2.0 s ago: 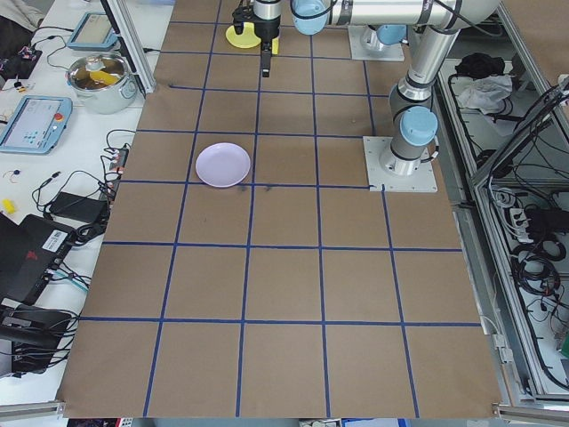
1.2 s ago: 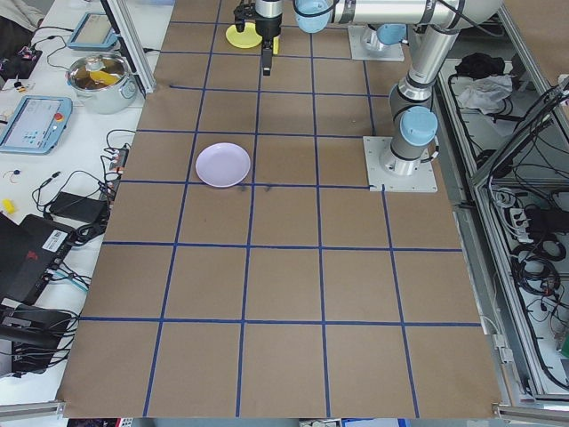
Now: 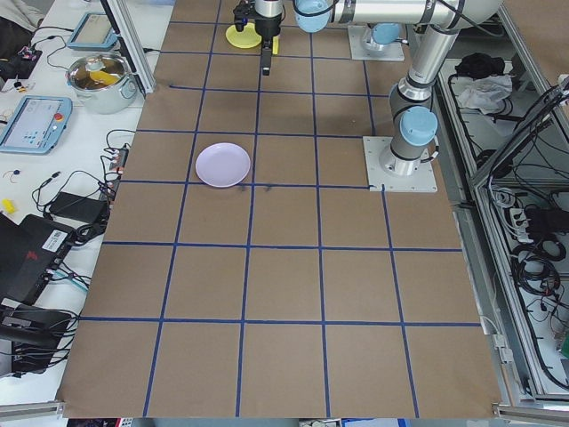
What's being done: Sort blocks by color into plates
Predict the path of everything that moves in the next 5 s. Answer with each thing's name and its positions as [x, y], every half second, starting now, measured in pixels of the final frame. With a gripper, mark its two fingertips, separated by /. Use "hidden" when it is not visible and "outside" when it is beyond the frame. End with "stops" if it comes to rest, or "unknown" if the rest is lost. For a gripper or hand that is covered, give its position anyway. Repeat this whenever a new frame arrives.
yellow block: [271, 45] [268, 41] [265, 37] [251, 29] [246, 32] stops
purple block: hidden hidden [273, 33] [273, 33] [273, 33] [273, 33] [273, 33] [273, 33] [273, 34] [274, 41] [274, 49]
right gripper: [270, 48]/[270, 41] [268, 44]/[268, 37] [266, 40]/[266, 33] [250, 29]/[251, 23] [245, 30]/[246, 23] [245, 28]/[246, 20] [258, 21]/[258, 15] [266, 27]/[266, 20] [272, 35]/[272, 28] [274, 43]/[273, 36] [275, 52]/[274, 44]

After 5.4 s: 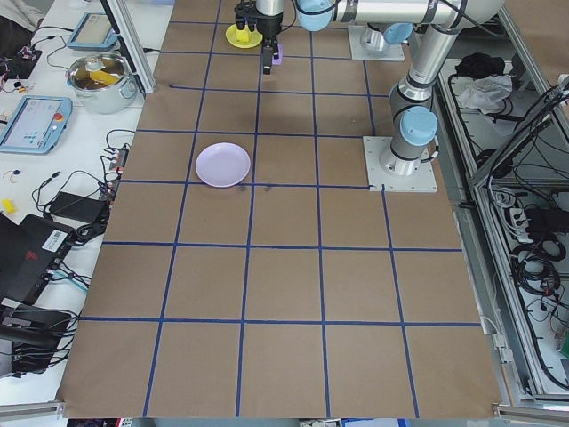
purple block: [275, 55] [276, 79] [277, 97] [277, 99] [277, 102] [277, 102] [277, 102] [277, 102] [277, 102] stops
left gripper: [268, 74]/[268, 67] [267, 75]/[267, 68] [266, 76]/[266, 69] [267, 76]/[267, 69] [267, 76]/[267, 69] [272, 78]/[271, 70] [276, 79]/[276, 72] [280, 89]/[278, 81] [281, 98]/[279, 90] stops
right gripper: [276, 59]/[275, 51] [279, 82]/[276, 74] [279, 93]/[276, 84] [276, 67]/[274, 59] [273, 42]/[272, 35] outside outside outside outside outside outside

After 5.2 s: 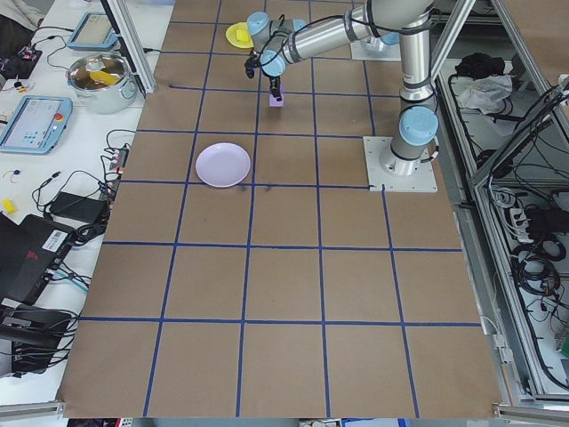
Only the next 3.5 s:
purple block: [276, 97] [259, 114] [242, 131] [225, 148] [220, 162] [218, 168] stops
left gripper: [278, 101]/[276, 92] [259, 118]/[260, 109] [240, 135]/[243, 127] [222, 152]/[227, 144] [218, 163]/[223, 153] [227, 147]/[231, 137] [246, 111]/[248, 102] [265, 75]/[266, 67]

